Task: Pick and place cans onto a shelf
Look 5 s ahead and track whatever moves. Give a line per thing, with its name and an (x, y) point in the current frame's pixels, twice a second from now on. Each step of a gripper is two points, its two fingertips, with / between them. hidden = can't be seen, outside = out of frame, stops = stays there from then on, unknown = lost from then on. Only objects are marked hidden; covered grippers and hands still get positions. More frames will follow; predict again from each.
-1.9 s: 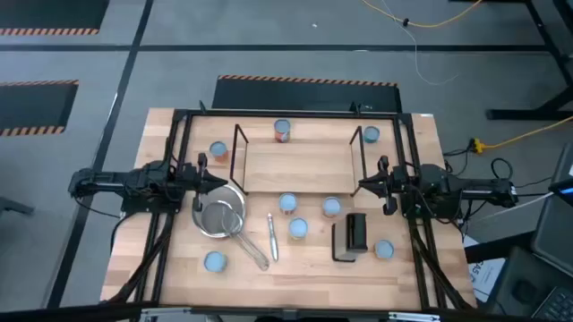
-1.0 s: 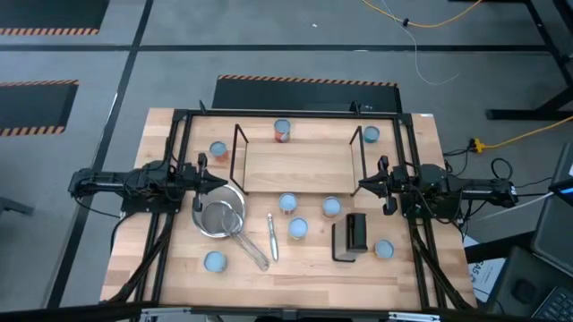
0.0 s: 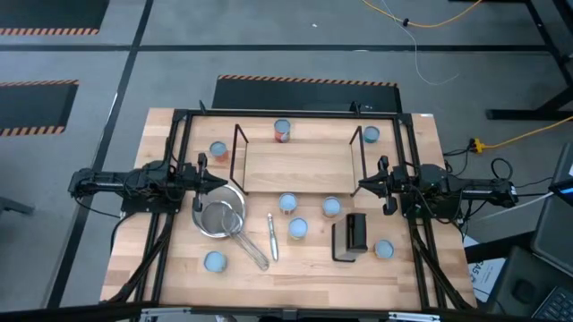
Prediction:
robot's left gripper: (228, 183)/(228, 183) (228, 182)/(228, 182) (219, 162)/(219, 166) (211, 142)/(212, 148) (213, 138)/(217, 144) (209, 140)/(212, 145) (208, 146)/(212, 152) (211, 149)/(213, 154) (215, 151)/(217, 156) stops

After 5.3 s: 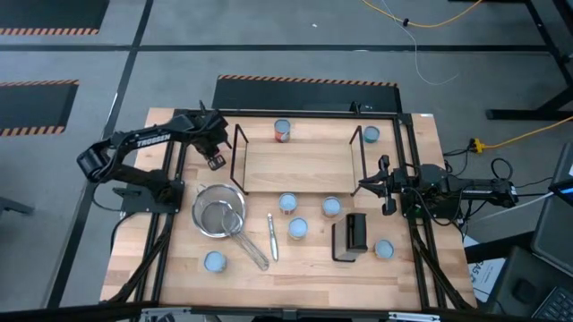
orange-labelled can with grey lid: (218, 150) (208, 136) (211, 110) (237, 116) (268, 142) (276, 162) (269, 174) (263, 175) stops
robot's left gripper: (214, 152)/(214, 153) (208, 138)/(208, 139) (212, 111)/(212, 111) (236, 118)/(236, 118) (273, 146)/(273, 146) (278, 171)/(278, 171) (274, 181)/(274, 181) (269, 178)/(269, 178) (268, 170)/(269, 171) (268, 170)/(272, 171) (271, 168)/(274, 170)

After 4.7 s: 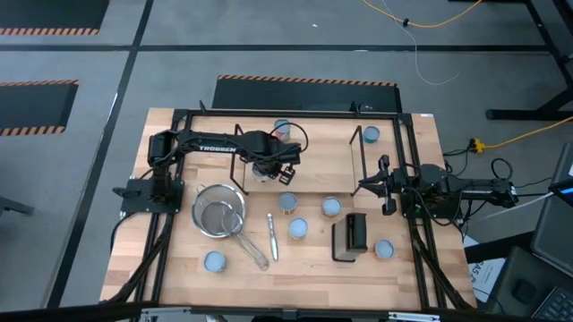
robot's left gripper: (268, 170)/(272, 171) (279, 164)/(282, 166) (303, 145)/(305, 149) (296, 123)/(300, 129) (290, 114)/(294, 119) (290, 123)/(294, 127) (288, 127)/(292, 131) (285, 128)/(289, 133) (283, 130)/(286, 135) stops

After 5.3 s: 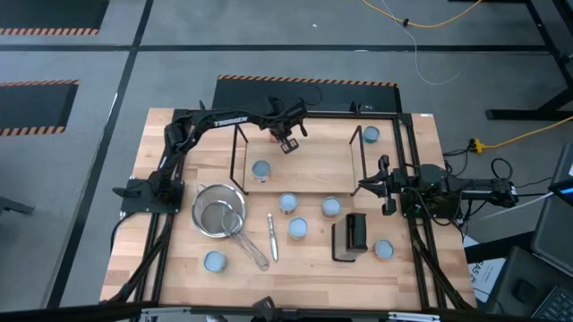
red and yellow can with grey lid: (278, 131) (274, 136) (271, 140) (276, 145) (280, 149) stops
robot's left gripper: (284, 133)/(284, 133) (284, 134)/(284, 135) (271, 142)/(271, 142) (271, 141)/(271, 141) (280, 153)/(279, 153) (279, 153)/(278, 154) (280, 152)/(278, 154) (281, 150)/(279, 153) (289, 143)/(288, 146) (290, 138)/(291, 142) (290, 134)/(294, 139)

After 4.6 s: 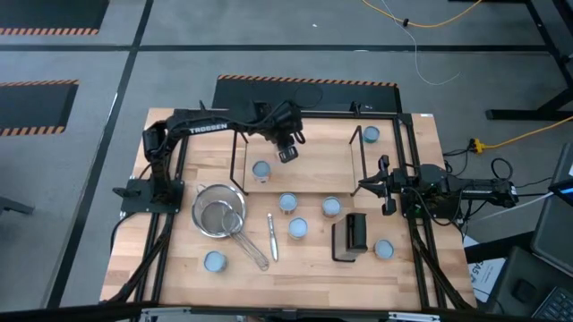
robot's left gripper: (291, 138)/(292, 142) (291, 135)/(295, 140) (291, 140)/(295, 145) (290, 143)/(294, 148) (291, 146)/(292, 147) (290, 151)/(290, 151) (290, 152)/(290, 152) (290, 152)/(290, 152) (289, 150)/(290, 155) (293, 148)/(294, 153) (306, 169)/(306, 175)

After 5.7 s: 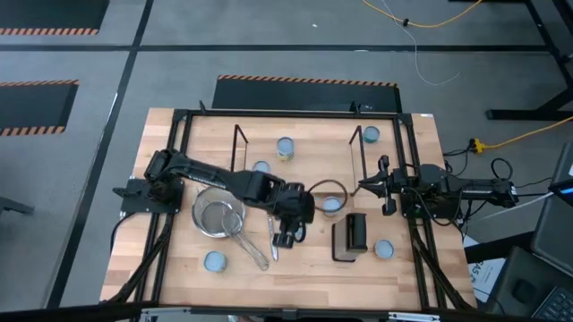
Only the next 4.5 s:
can with grey lid: (298, 229) (298, 229) (298, 229) (298, 229) (298, 229) (298, 229) (297, 227) (294, 209) (286, 180) (268, 137)
robot's left gripper: (302, 222)/(301, 228) (300, 236)/(298, 242) (303, 238)/(301, 244) (301, 233)/(300, 238) (299, 232)/(298, 238) (299, 233)/(298, 237) (298, 235)/(298, 235) (295, 230)/(295, 230) (282, 185)/(282, 185) (261, 138)/(261, 138)

